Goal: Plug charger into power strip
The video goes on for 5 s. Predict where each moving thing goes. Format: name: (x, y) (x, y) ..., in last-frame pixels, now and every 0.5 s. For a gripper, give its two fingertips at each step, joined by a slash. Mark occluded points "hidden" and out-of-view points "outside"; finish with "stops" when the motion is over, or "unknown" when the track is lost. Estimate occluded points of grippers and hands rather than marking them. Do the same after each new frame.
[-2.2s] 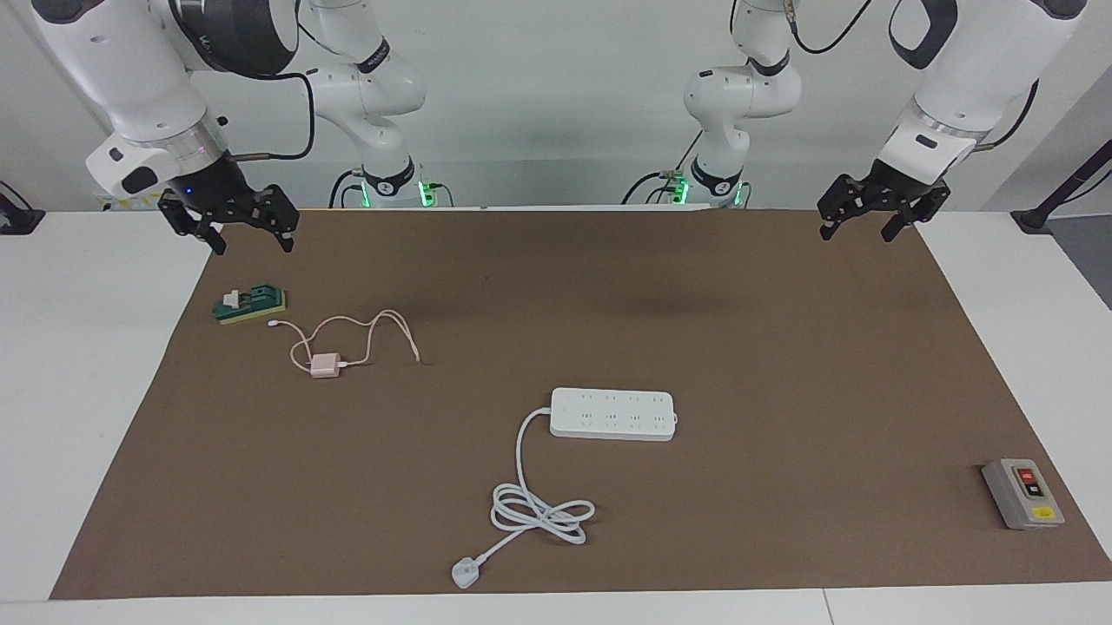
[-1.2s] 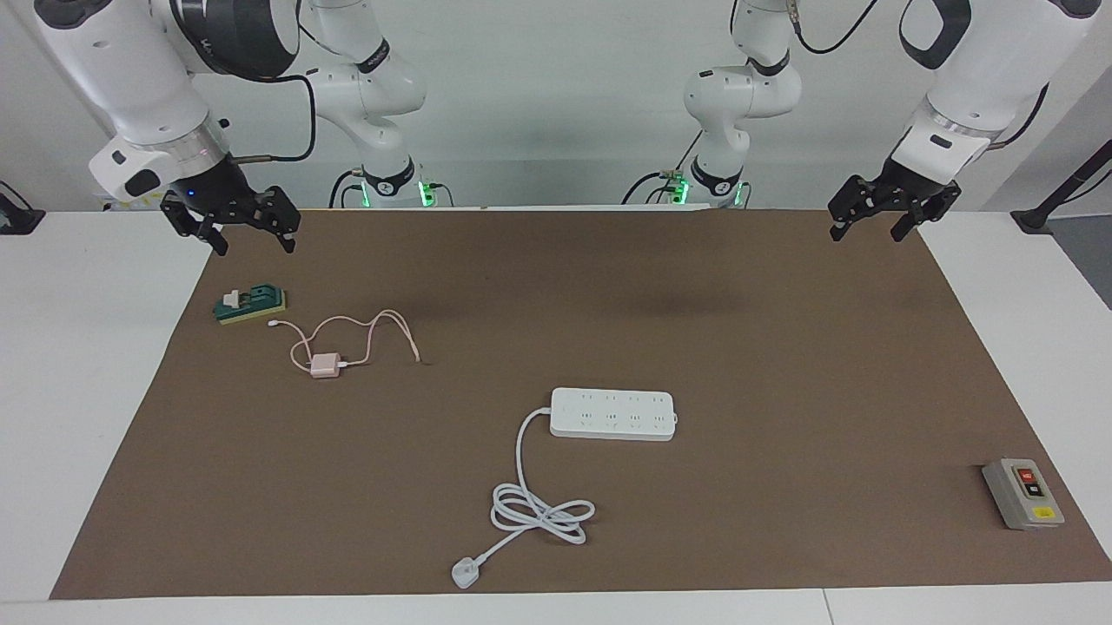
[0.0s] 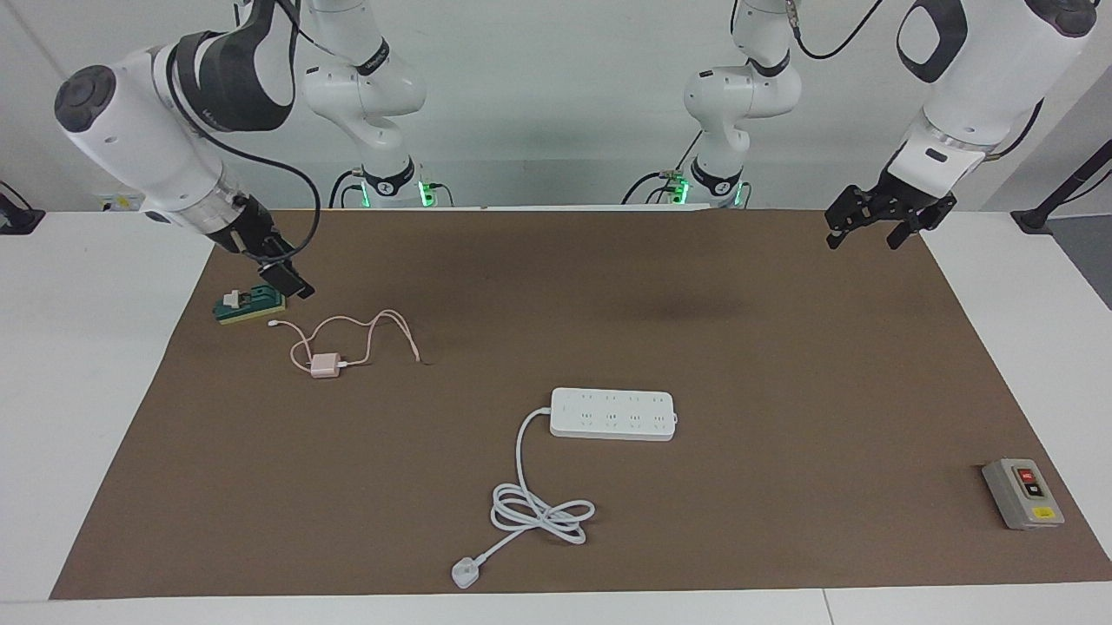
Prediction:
robot's left gripper: (835, 243)/(890, 242) (821, 260)/(865, 243) (801, 270)/(826, 247) (769, 283)/(788, 267) (755, 288)/(773, 287) (714, 300)/(735, 322) (686, 310)/(694, 345) (676, 298)/(675, 337) (627, 288)/(620, 324) stops
robot's right gripper: (290, 255)/(308, 293) (313, 278)/(313, 322) (315, 317)/(313, 361) (309, 337)/(309, 379) (317, 340)/(318, 380) (322, 341)/(322, 381) (325, 342)/(324, 381) (320, 342)/(319, 380) (324, 344)/(323, 378) (325, 352)/(324, 371) (334, 349)/(332, 368)

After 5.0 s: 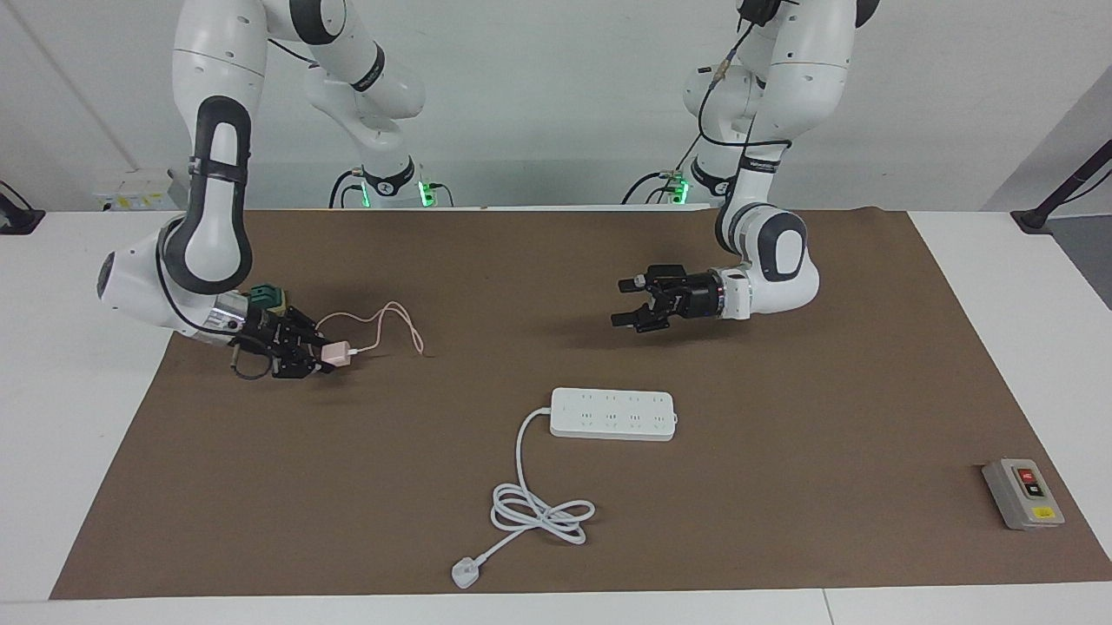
pink charger with cable: (335, 354) (374, 329) (432, 320) (506, 319) (553, 312) (577, 303) (591, 304) (594, 307) (598, 309) stops
robot's left gripper: (622, 289)/(614, 321) (621, 291)/(613, 321) (620, 291)/(612, 320) (621, 292)/(613, 322) (623, 296)/(616, 326) (619, 297)/(613, 327) (606, 300)/(603, 330) (607, 300)/(605, 331) (608, 295)/(607, 325) (603, 296)/(603, 325) (597, 301)/(598, 323)
robot's right gripper: (333, 350)/(332, 369) (364, 327)/(362, 348) (429, 315)/(429, 336) (505, 316)/(504, 337) (553, 306)/(554, 326) (574, 298)/(575, 317) (585, 300)/(585, 318) (589, 304)/(589, 323) stops

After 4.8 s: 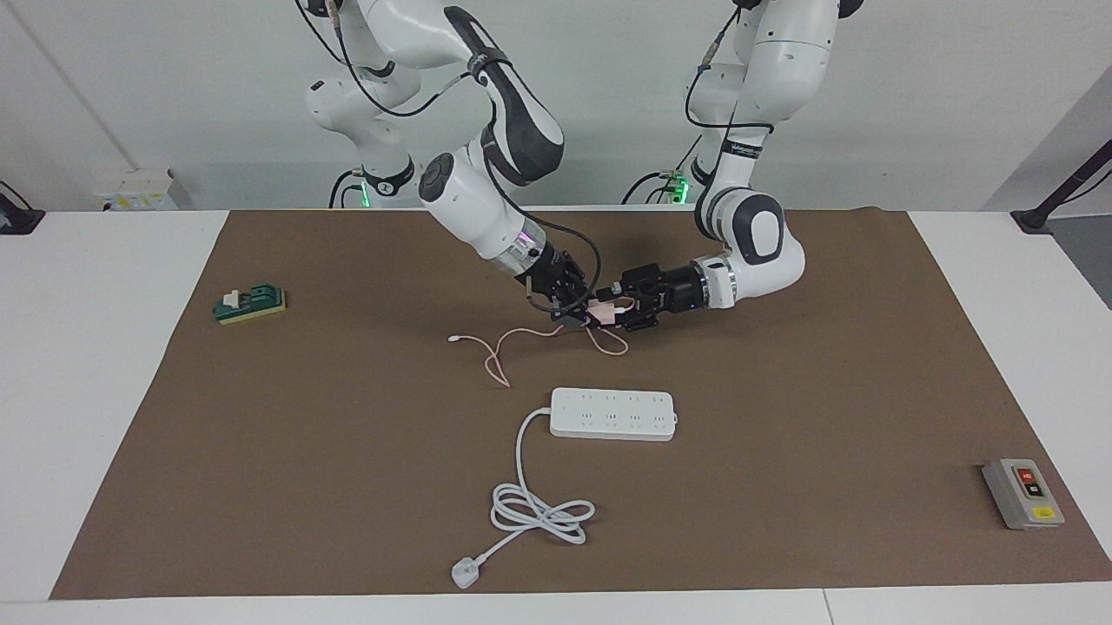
pink charger with cable: (601, 312) (602, 313) (602, 314) (603, 314) (630, 317) (661, 320) (715, 323) (729, 323) (744, 323) stops
robot's left gripper: (601, 298)/(601, 324) (596, 304)/(598, 323) (593, 309)/(594, 320) (593, 310)/(595, 320) (624, 311)/(624, 323) (653, 319)/(653, 331) (712, 321)/(719, 329) (734, 323)/(743, 329) stops
robot's right gripper: (595, 306)/(596, 326) (595, 307)/(596, 326) (595, 307)/(595, 327) (595, 307)/(596, 327) (594, 300)/(596, 332) (573, 302)/(576, 341) (492, 307)/(505, 343) (395, 288)/(423, 316) (336, 258)/(380, 274) (328, 256)/(373, 272) (311, 253)/(356, 270)

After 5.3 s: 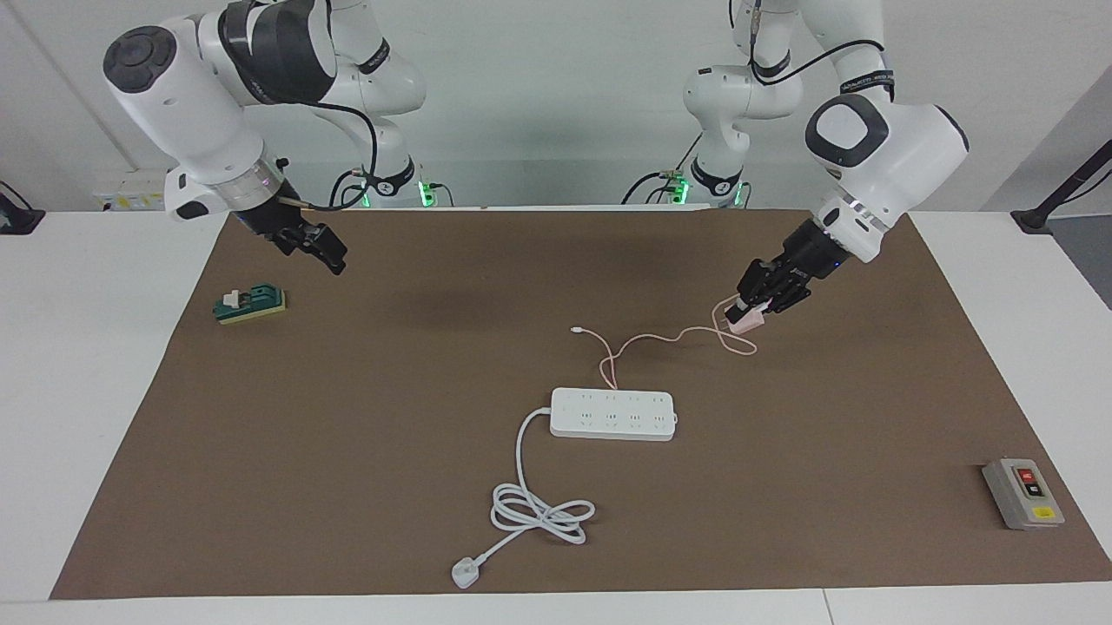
pink charger with cable: (745, 319) (745, 317) (745, 315) (746, 314) (749, 314) (753, 314) (787, 316) (821, 322) (822, 328) (811, 331) (792, 337)
robot's left gripper: (737, 322)/(747, 327) (731, 318)/(742, 321) (731, 318)/(742, 321) (732, 315)/(744, 318) (734, 315)/(747, 317) (734, 315)/(747, 317) (749, 316)/(763, 317) (807, 329)/(824, 326) (809, 330)/(823, 323) (805, 336)/(812, 323) (802, 348)/(799, 332)
robot's right gripper: (293, 251)/(339, 269) (288, 249)/(336, 265) (273, 254)/(326, 260) (256, 267)/(314, 266) (243, 266)/(301, 267) stops

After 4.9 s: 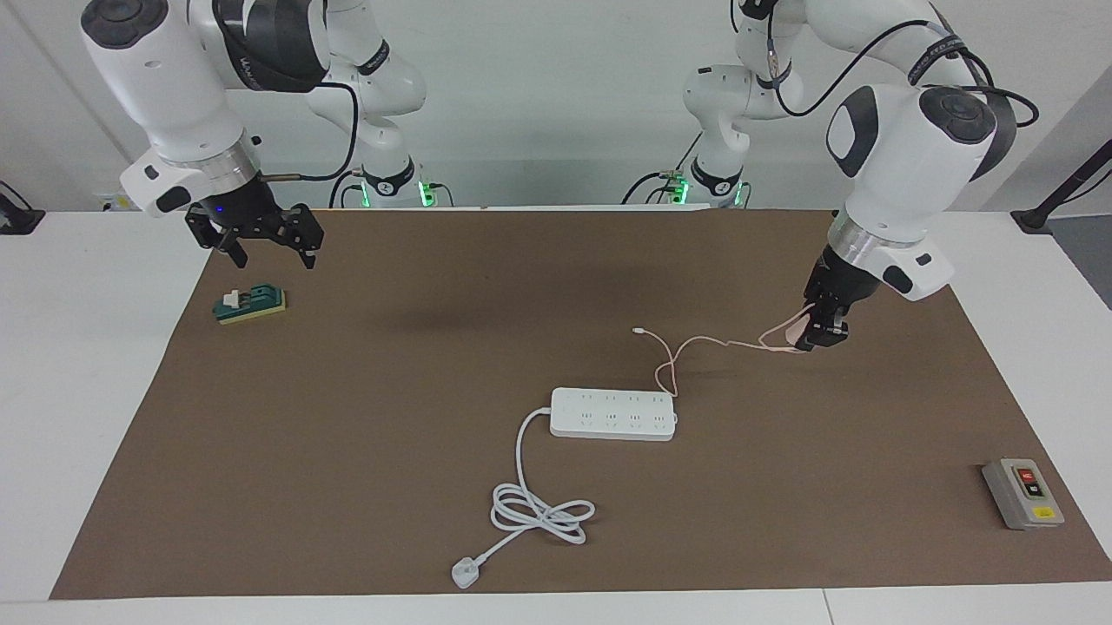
pink charger with cable: (801, 333) (761, 351) (716, 352) (681, 363) (677, 370) (674, 349) (731, 315) (753, 264) (695, 211) (721, 298) (731, 332)
robot's left gripper: (805, 346)/(803, 330) (766, 363)/(762, 346) (718, 358)/(714, 341) (681, 367)/(677, 350) (677, 375)/(673, 358) (684, 345)/(687, 328) (740, 311)/(746, 294) (764, 255)/(773, 240) (715, 203)/(726, 190) (739, 298)/(745, 282) (740, 340)/(741, 323)

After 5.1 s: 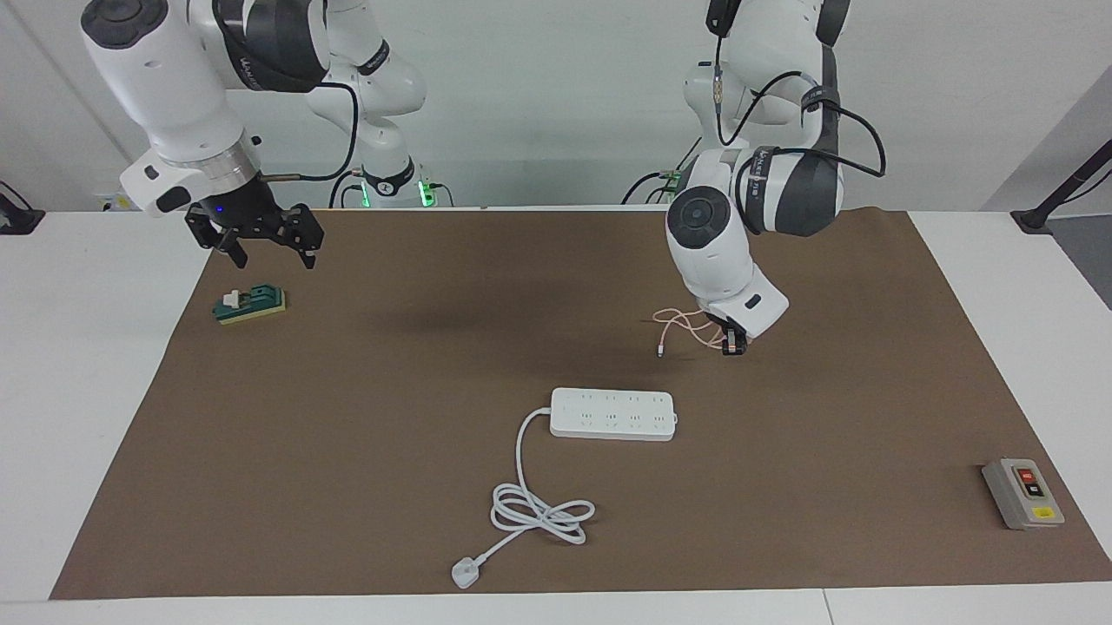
pink charger with cable: (733, 339) (735, 350) (737, 361) (694, 369) (651, 379) (650, 380) (650, 382) (661, 390) stops
robot's left gripper: (741, 344)/(741, 327) (744, 358)/(740, 342) (740, 374)/(733, 359) (691, 386)/(687, 371) (650, 396)/(649, 381) (651, 396)/(651, 382) (649, 395)/(651, 381) (667, 401)/(670, 386) stops

